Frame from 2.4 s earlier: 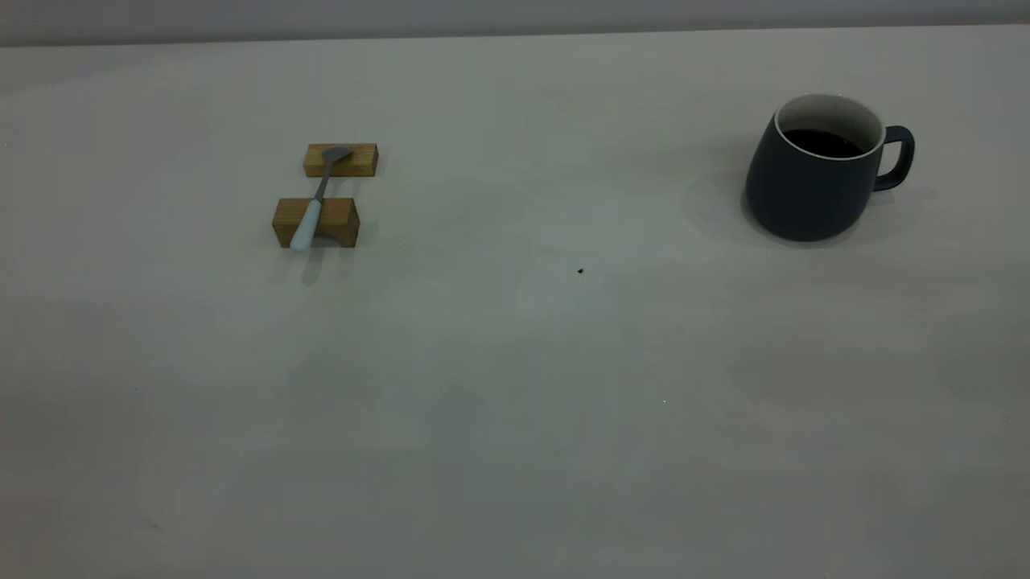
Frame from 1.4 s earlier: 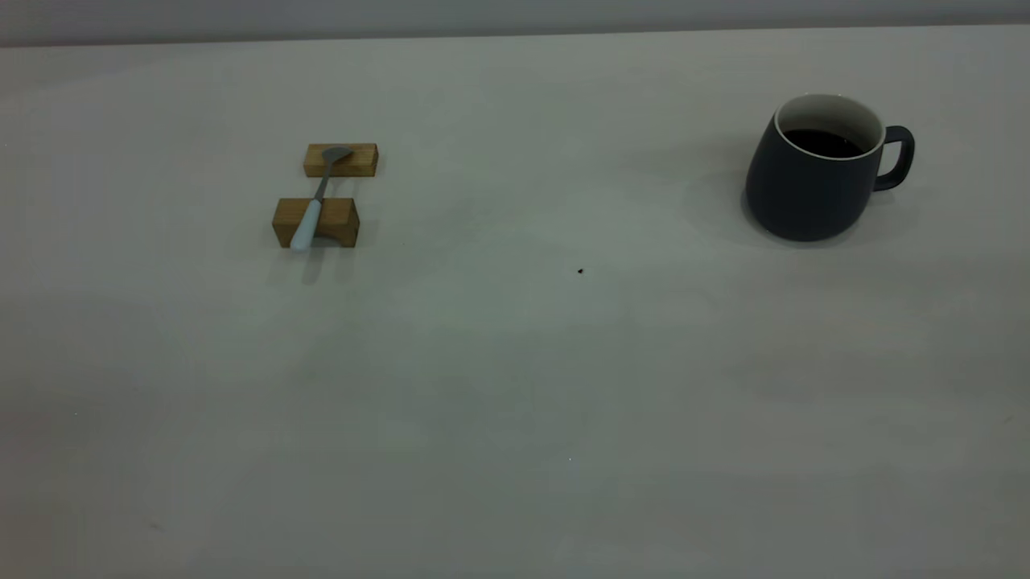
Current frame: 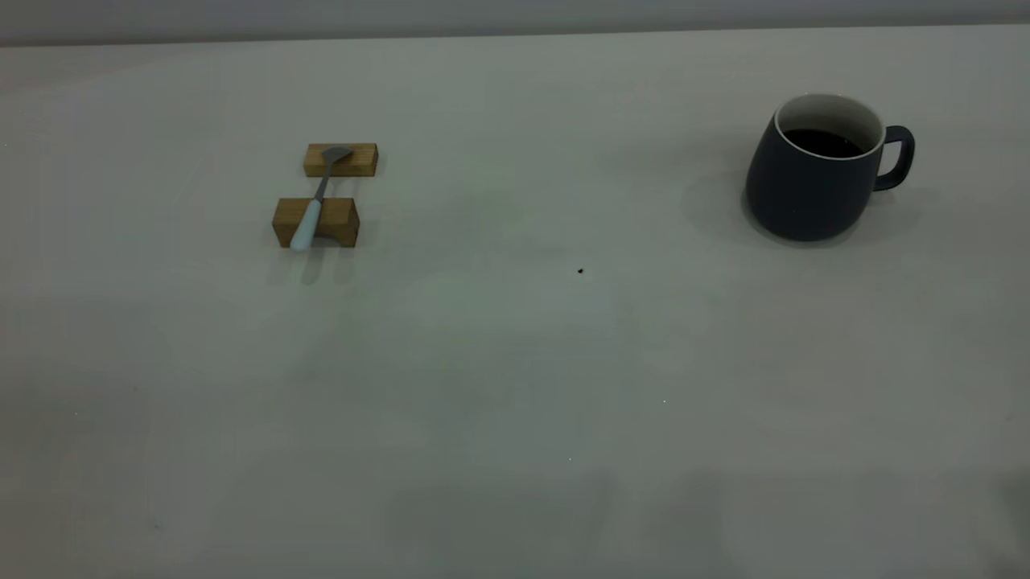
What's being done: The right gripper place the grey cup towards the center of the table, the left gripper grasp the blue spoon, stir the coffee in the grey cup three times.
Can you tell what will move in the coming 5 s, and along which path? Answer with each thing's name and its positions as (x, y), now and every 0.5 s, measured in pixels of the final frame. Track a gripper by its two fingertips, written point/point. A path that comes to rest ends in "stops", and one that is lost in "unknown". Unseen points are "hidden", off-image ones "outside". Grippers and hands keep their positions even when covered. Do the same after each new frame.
dark grey cup: (821, 167) (821, 167) (821, 167) (821, 167) (821, 166) (803, 168) (780, 170) (708, 182) (626, 190) (588, 189) (586, 188)
robot's right gripper: outside outside (993, 106)/outside (965, 147)/(983, 94) (934, 163)/(933, 107) (883, 168)/(870, 112) (851, 189)/(848, 159) (790, 194)/(791, 179) (675, 207)/(678, 191) (648, 205)/(651, 189) (644, 205)/(650, 182)

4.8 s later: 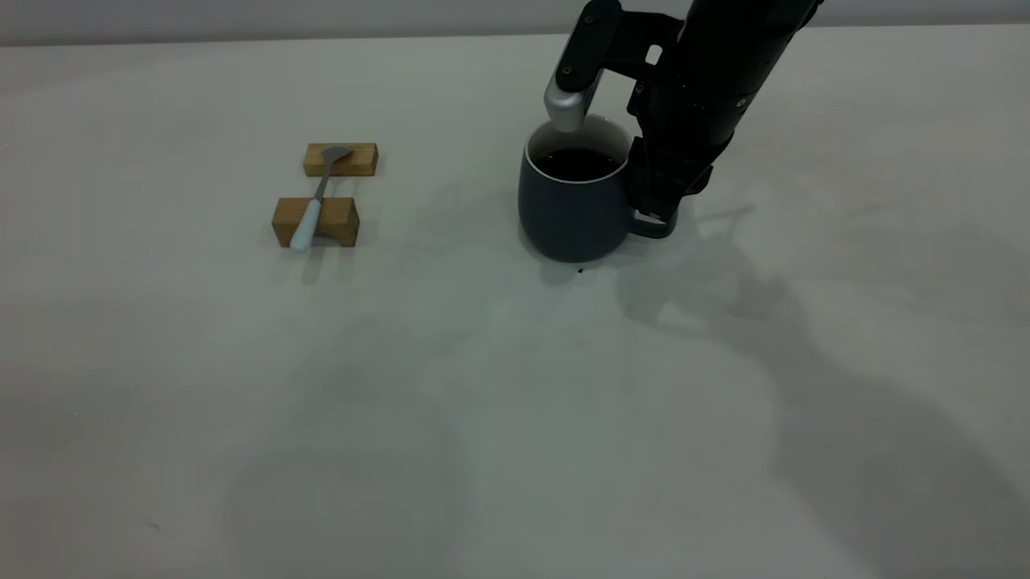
robot's right gripper: (644, 204)/(650, 182) (639, 194)/(655, 146) outside outside outside outside outside outside stops

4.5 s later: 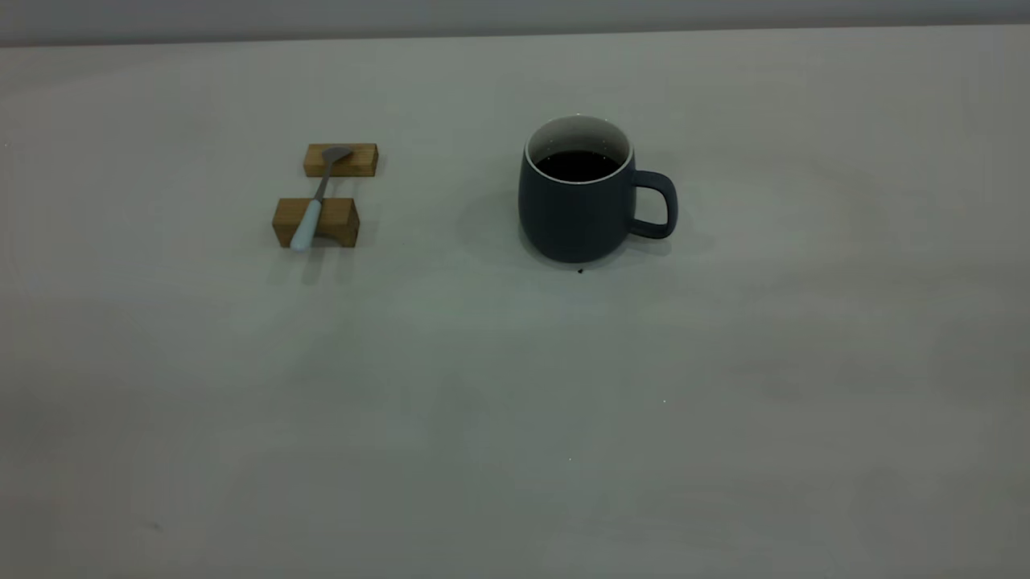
blue-handled spoon: (319, 199) (319, 199) (319, 199) (319, 199) (319, 199) (319, 178) (320, 71) (403, 25) (563, 35) (579, 92) (593, 138)
robot's left gripper: outside outside outside/(48, 55) (224, 182)/(307, 189) (267, 233)/(340, 238) (300, 246)/(324, 246) (285, 107)/(308, 103) outside outside (636, 64)/(641, 46) (634, 97)/(637, 79)

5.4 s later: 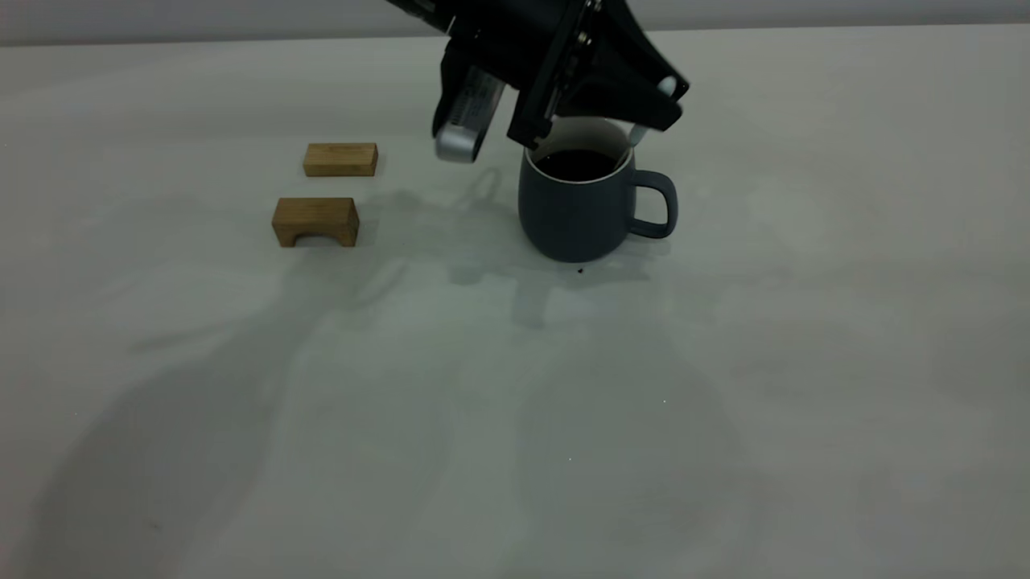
blue-handled spoon: (624, 150) (581, 150) (607, 161) (612, 146) (618, 130) (567, 134) (582, 146) (612, 158) (606, 154) (610, 162) (610, 162)
robot's left gripper: (678, 123)/(683, 104) (632, 125)/(636, 107) (657, 133)/(662, 115) (606, 111)/(609, 94) (659, 99)/(664, 80) (601, 103)/(604, 87) (615, 130)/(619, 113) (628, 169)/(642, 128) (553, 46)/outside outside outside

